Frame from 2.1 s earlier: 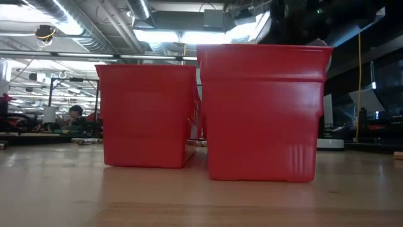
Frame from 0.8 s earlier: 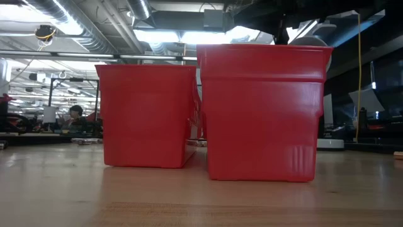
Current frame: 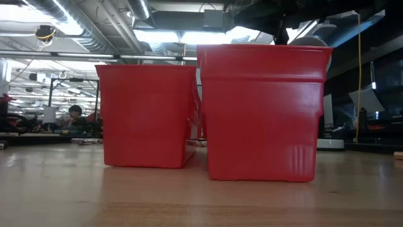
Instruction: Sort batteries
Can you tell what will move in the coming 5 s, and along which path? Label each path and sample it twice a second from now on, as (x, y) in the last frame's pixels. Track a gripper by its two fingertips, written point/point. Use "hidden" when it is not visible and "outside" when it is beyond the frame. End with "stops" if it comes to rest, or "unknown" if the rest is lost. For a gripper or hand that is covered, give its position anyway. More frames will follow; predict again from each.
robot's right gripper: (234, 17)/(234, 20) (234, 17)/(234, 20) (233, 21)/(234, 23) (233, 22)/(233, 25) (233, 23)/(234, 25) (233, 24)/(234, 26) (233, 24)/(234, 26) (234, 27)/(235, 30) (234, 28)/(235, 30) (234, 27)/(234, 29) (235, 33)/(236, 35)

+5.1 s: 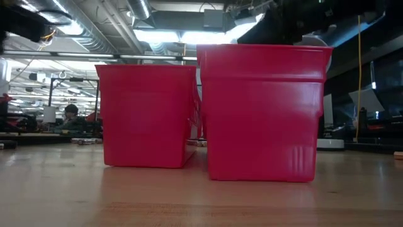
robot's left gripper: outside (29, 104)/(31, 105) (30, 122)/(36, 124) (18, 131)/(14, 134) (18, 135)/(14, 138) (1, 145)/outside outside (82, 127)/(82, 127) (165, 62)/(166, 60) (180, 86)/(180, 85) (174, 83)/(174, 79)
robot's right gripper: (238, 41)/(238, 43) (248, 65)/(248, 66) (260, 82)/(259, 83) (260, 84)/(260, 84) stops

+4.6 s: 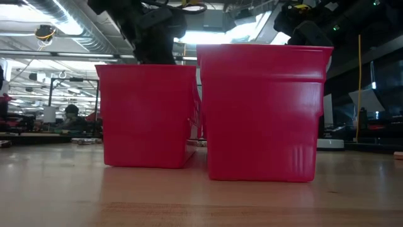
robot's left gripper: (180, 87)/(181, 85) (166, 74)/(166, 70) (41, 100)/(42, 102) outside outside outside (123, 93)/(123, 93) (198, 37)/(198, 36) (238, 91)/(239, 90) (238, 90)/(239, 86) (199, 51)/(199, 49)
robot's right gripper: (261, 86)/(261, 86) (261, 86)/(261, 86) (261, 86)/(261, 86) (262, 86)/(262, 87) (262, 86)/(262, 87) (262, 87)/(262, 87) (261, 86)/(261, 86) (259, 81)/(259, 81) (264, 63)/(264, 63) (265, 63)/(265, 63) (297, 70)/(297, 71)

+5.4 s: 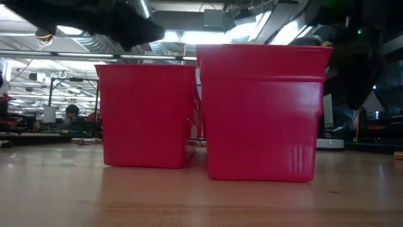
robot's left gripper: (165, 35)/(165, 32) (161, 36)/(161, 33) (161, 36)/(161, 33) (158, 50)/(158, 48) (154, 61)/(154, 59) (154, 64)/(153, 62) (153, 69)/(153, 67) stops
robot's right gripper: (353, 108)/(356, 109) (393, 140)/outside outside (402, 158)/outside (276, 54)/(277, 57) (200, 60)/(201, 62) (166, 88)/(168, 89) (166, 85)/(172, 89) (254, 39)/(257, 44) (376, 97)/(374, 96) outside

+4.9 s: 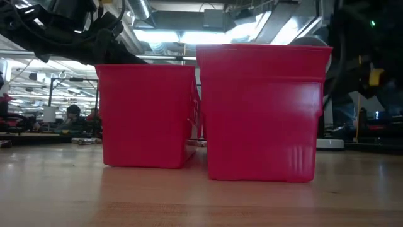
silver-white battery: hidden hidden hidden hidden hidden (380, 154) (373, 154) (347, 144) hidden hidden hidden
robot's right gripper: outside outside outside outside (394, 145)/(395, 144) (383, 140)/(394, 137) (363, 160)/(390, 159) (345, 152)/(349, 152) (264, 82)/(267, 83) (236, 85)/(240, 88) (233, 81)/(236, 85)

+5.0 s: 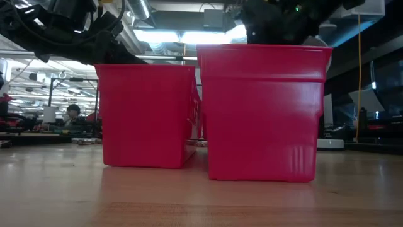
robot's left gripper: (153, 70)/(153, 69) (153, 70)/(153, 68) (155, 54)/(153, 51) (155, 45)/(153, 42) (155, 48)/(154, 45) (155, 50)/(154, 48) (154, 69)/(154, 67) (153, 71)/(153, 70) (149, 84)/(150, 83) (148, 86)/(149, 86) (116, 91)/(116, 90)
robot's right gripper: (233, 81)/(236, 85) outside/(284, 13) outside outside outside outside (255, 62)/(256, 63) (163, 72)/(165, 73) (157, 86)/(162, 87) (162, 67)/(169, 69) (196, 53)/(202, 53)

